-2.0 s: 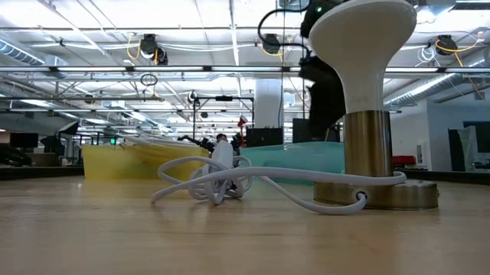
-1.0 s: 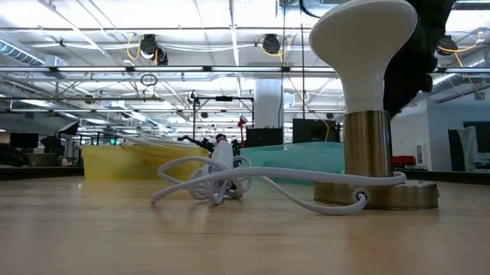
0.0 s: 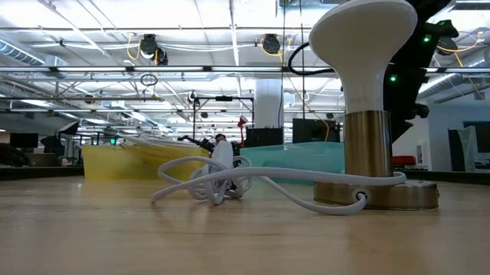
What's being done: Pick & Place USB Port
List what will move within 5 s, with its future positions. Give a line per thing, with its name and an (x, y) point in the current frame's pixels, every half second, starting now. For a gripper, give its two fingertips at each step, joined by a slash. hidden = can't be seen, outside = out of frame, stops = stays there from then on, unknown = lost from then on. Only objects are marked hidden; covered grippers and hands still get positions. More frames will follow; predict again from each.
robot's left gripper: outside outside outside outside outside outside outside outside outside (95, 121)/(95, 121) (93, 162)/(93, 162)
robot's right gripper: (374, 157)/(374, 157) (353, 147)/(353, 147) (312, 104)/(312, 104) (275, 134)/(275, 134) (308, 154)/(308, 154) (336, 160)/(336, 160) (334, 165)/(334, 165) (336, 162)/(336, 162) (326, 138)/(326, 138) (322, 21)/(322, 21) outside

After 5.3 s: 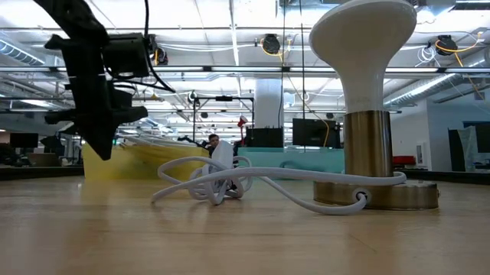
yellow container with white cables: (145, 161) (148, 162) (151, 162) (155, 162) stops
robot's left gripper: (108, 160)/(108, 160) (124, 167)/(124, 167) (136, 175)/(136, 175) (144, 173)/(144, 173) (181, 94)/(181, 94) outside (93, 0)/(93, 0) (102, 66)/(102, 66) (103, 93)/(103, 93) stops
robot's right gripper: outside outside outside outside outside outside outside (408, 50)/(408, 50) (413, 84)/(413, 84) (408, 60)/(408, 60) (407, 48)/(407, 48)

